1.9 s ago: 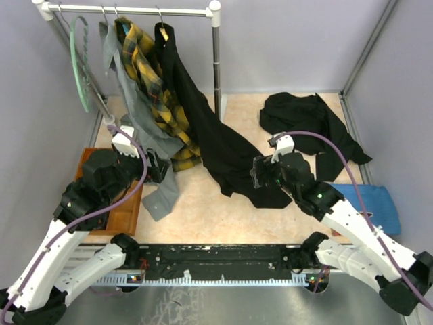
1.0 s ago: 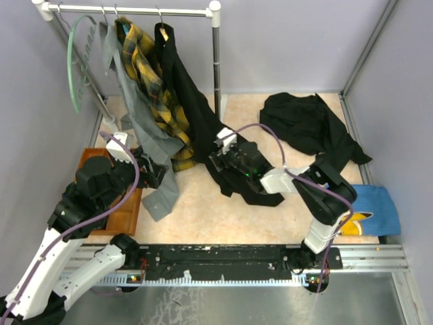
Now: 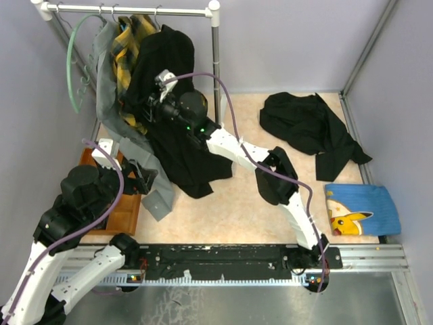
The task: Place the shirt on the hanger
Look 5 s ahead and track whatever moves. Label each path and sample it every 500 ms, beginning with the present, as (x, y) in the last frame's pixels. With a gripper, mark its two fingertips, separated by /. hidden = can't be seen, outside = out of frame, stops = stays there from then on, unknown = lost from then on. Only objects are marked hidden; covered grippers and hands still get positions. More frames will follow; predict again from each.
black shirt on wooden hanger: (173, 112) (183, 114) (197, 127) (199, 131) (200, 133) (198, 130) (193, 123) (187, 114) (180, 108) (182, 112) (185, 114)
yellow plaid shirt: (135, 73) (141, 79) (147, 87) (148, 87) (148, 87) (147, 86) (145, 83) (142, 79) stops
gray shirt: (129, 127) (135, 127) stops
green plastic hanger: (81, 60) (78, 60) (80, 59) (78, 59) (75, 59) (73, 59) (72, 58) (70, 58) (70, 58) (71, 58) (73, 59)
robot's left gripper: (134, 167)/(157, 169) (134, 168)/(156, 171) (136, 170)/(158, 173) (138, 172)/(160, 175) (142, 172)/(164, 175) (142, 172)/(164, 174) (141, 172)/(163, 175) (141, 172)/(162, 175) (139, 175)/(160, 177) stops
robot's right gripper: (135, 106)/(139, 102) (187, 150)/(200, 140) (221, 156)/(236, 144) (224, 181)/(238, 166) (235, 165)/(251, 158) (232, 169)/(242, 166) (212, 179)/(212, 179) (170, 165)/(170, 165) (164, 165)/(164, 165) (200, 179)/(208, 173) (202, 183)/(206, 180)

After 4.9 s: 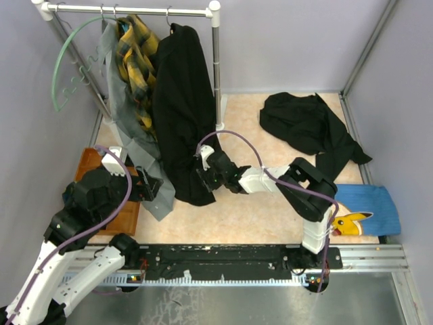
black shirt on wooden hanger: (185, 115) (182, 104) (173, 97) (175, 103) stops
green plastic hanger: (73, 59) (74, 59) (74, 58) (78, 59) (80, 59) (80, 59) (83, 60) (84, 60) stops
robot's right gripper: (203, 184)/(208, 180) (176, 168)/(183, 163) (161, 163)/(170, 155) (195, 174)/(210, 161) (222, 163)/(236, 157) (221, 165)/(228, 162) (219, 155)/(219, 155) (198, 151)/(198, 151) (189, 155)/(190, 154) (193, 149)/(207, 141) (199, 138)/(219, 129)

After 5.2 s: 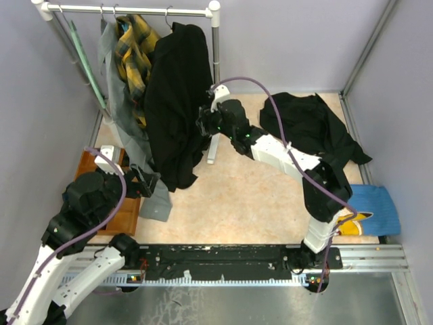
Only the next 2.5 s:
black shirt on wooden hanger: (177, 104) (177, 105) (175, 110) (183, 118) (184, 118) (183, 108)
yellow plaid shirt: (138, 74) (138, 74) (136, 76) (142, 80) (144, 81) (139, 77)
robot's left gripper: (137, 171)/(159, 172) (136, 173)/(158, 174) (136, 174)/(157, 174) (137, 175)/(158, 176) (141, 177)/(163, 177) (145, 175)/(167, 176)
robot's right gripper: (197, 122)/(206, 119) (194, 107)/(194, 107) (153, 107)/(154, 106) (171, 119)/(177, 117) (206, 122)/(229, 117) (247, 145)/(270, 143)

